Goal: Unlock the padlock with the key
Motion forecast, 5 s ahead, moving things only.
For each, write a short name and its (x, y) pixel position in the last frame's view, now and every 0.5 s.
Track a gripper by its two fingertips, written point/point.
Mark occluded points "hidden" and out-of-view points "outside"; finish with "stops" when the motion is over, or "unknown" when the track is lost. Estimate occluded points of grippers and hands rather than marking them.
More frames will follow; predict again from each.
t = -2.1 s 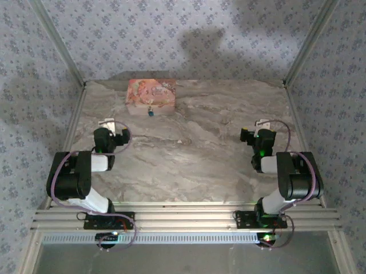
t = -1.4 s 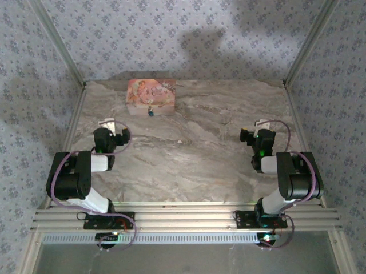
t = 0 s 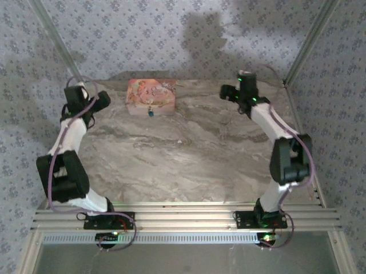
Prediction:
pink illustrated box: (151, 97) (156, 102) (160, 107) (165, 112) stops
small blue padlock: (151, 113) (157, 119) (163, 124) (169, 130) stops
robot's left gripper: (88, 106)/(105, 97) (123, 107)/(131, 99) (138, 107)/(143, 103) (141, 125)/(149, 120) (132, 126)/(143, 120) (133, 123)/(144, 118) (135, 126)/(145, 121) (136, 126)/(146, 122) (136, 126)/(146, 122) (135, 128)/(146, 124) (136, 129)/(147, 125)
robot's right gripper: (224, 91)/(242, 94) (171, 95)/(186, 97) (177, 99)/(184, 101) (181, 115)/(192, 116) (203, 108)/(214, 108) (215, 118)/(220, 117) (218, 121)/(225, 119) (218, 124)/(225, 122) stops

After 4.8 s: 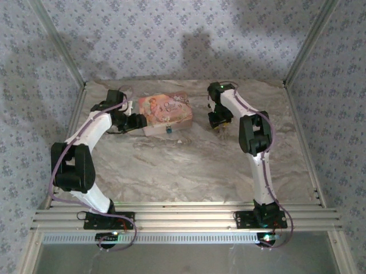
small silver keys: (224, 134) (224, 134) (224, 134) (224, 134) (223, 134) (212, 137) (201, 140) (192, 143) (190, 145) stops
robot's left gripper: (135, 129)/(145, 125) (138, 129)/(148, 126) (138, 129)/(149, 127) (139, 130)/(149, 127) (139, 130)/(150, 128) (146, 131)/(156, 128) (151, 123)/(158, 123) (172, 129)/(175, 135) (183, 134)/(185, 140) (187, 139)/(188, 144) (187, 144)/(187, 144)
robot's right gripper: (216, 127)/(224, 125) (220, 127)/(227, 126) (220, 128)/(226, 127) (222, 130)/(228, 130) (226, 131)/(227, 131) (224, 136)/(224, 136) (211, 131)/(211, 131) (195, 143)/(196, 143) (193, 146)/(193, 146) stops

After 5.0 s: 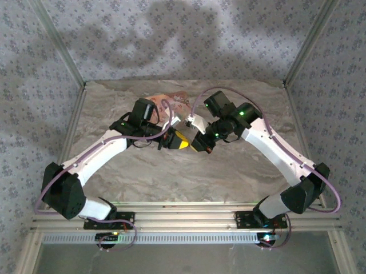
small silver keys: (189, 144) (184, 134) (185, 119) (185, 119) (184, 119) (189, 121) (195, 124) (201, 126) (202, 126) (199, 126) (192, 124)
robot's left gripper: (187, 144)/(187, 144) (181, 131)/(181, 131) (181, 117)/(181, 117) (181, 115)/(181, 115) (182, 116)/(182, 116) (177, 121)/(183, 125) (189, 121)/(196, 131) (199, 120)/(204, 130) (201, 121)/(205, 129) (202, 126)/(202, 126) (189, 122)/(189, 122)
robot's right gripper: (192, 147)/(192, 147) (202, 125)/(209, 123) (193, 117)/(197, 118) (186, 117)/(188, 118) (185, 117)/(185, 117) (196, 116)/(196, 116) (205, 124)/(205, 124) (205, 124)/(205, 124) (204, 125)/(204, 125) (204, 125)/(204, 125) (204, 108)/(214, 112)

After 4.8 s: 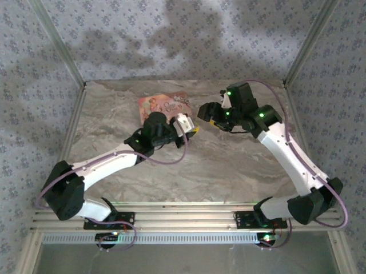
small silver keys: (196, 125) (187, 123) (181, 123) (183, 130) (183, 130) (182, 128) (186, 119) (187, 118) (185, 119) stops
robot's left gripper: (197, 127)/(197, 127) (182, 123)/(182, 123) (182, 131)/(182, 131) (184, 135)/(184, 135) (184, 135)/(184, 135) (182, 131)/(182, 134) (156, 113)/(172, 122) (169, 116)/(175, 123) (179, 116)/(180, 119) (183, 118)/(184, 121) (185, 117)/(185, 119)
robot's right gripper: (199, 115)/(210, 121) (195, 109)/(200, 107) (182, 124)/(183, 120) (179, 127)/(179, 124) (178, 127)/(178, 126) (178, 124)/(178, 124) (188, 111)/(188, 111) (185, 113)/(185, 113) stops

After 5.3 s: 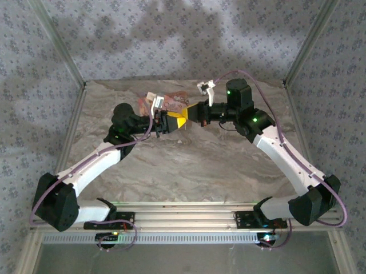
small silver keys: (185, 122) (185, 122) (185, 122) (185, 121) (185, 121) (185, 121) (185, 121) (181, 121) (162, 122) (137, 135) (136, 125)
robot's left gripper: (185, 119)/(185, 120) (185, 119)/(185, 120) (185, 119)/(185, 120) (185, 119)/(185, 120) (185, 119)/(185, 120) (185, 119)/(185, 120) (185, 119)/(185, 120) (185, 119)/(185, 119) (166, 123)/(166, 123) (131, 134)/(131, 134) (132, 125)/(132, 125)
robot's right gripper: (182, 112)/(183, 112) (183, 112)/(183, 112) (184, 111)/(184, 111) (184, 111)/(184, 111) (183, 113)/(183, 113) (183, 113)/(183, 113) (183, 112)/(183, 112) (183, 112)/(183, 112) (184, 114)/(193, 111) (197, 116)/(208, 119) (190, 105)/(198, 108)

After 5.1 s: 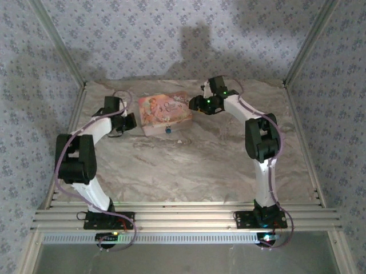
pink illustrated box: (166, 113) (179, 118) (191, 125) stops
small blue padlock: (169, 130) (180, 136) (191, 144) hidden hidden hidden hidden hidden hidden hidden hidden
small silver keys: (137, 122) (153, 124) (164, 128) (163, 133) (158, 138) (154, 143) (156, 145) (158, 147) (160, 148) (164, 152) (177, 158)
robot's left gripper: (135, 124)/(135, 124) (150, 124)/(150, 124) (164, 129)/(164, 129) (153, 129)/(153, 129) (148, 140)/(148, 140) (151, 141)/(151, 141) (153, 142)/(153, 142) (155, 143)/(155, 143) (157, 147)/(157, 147) (162, 154)/(162, 154) (175, 159)/(175, 159)
robot's right gripper: (189, 108)/(197, 110) (198, 117)/(202, 117) (210, 130)/(219, 132) (204, 143)/(214, 143) (191, 150)/(195, 150) (186, 143)/(192, 144) (188, 143)/(195, 144) (189, 142)/(193, 143) stops

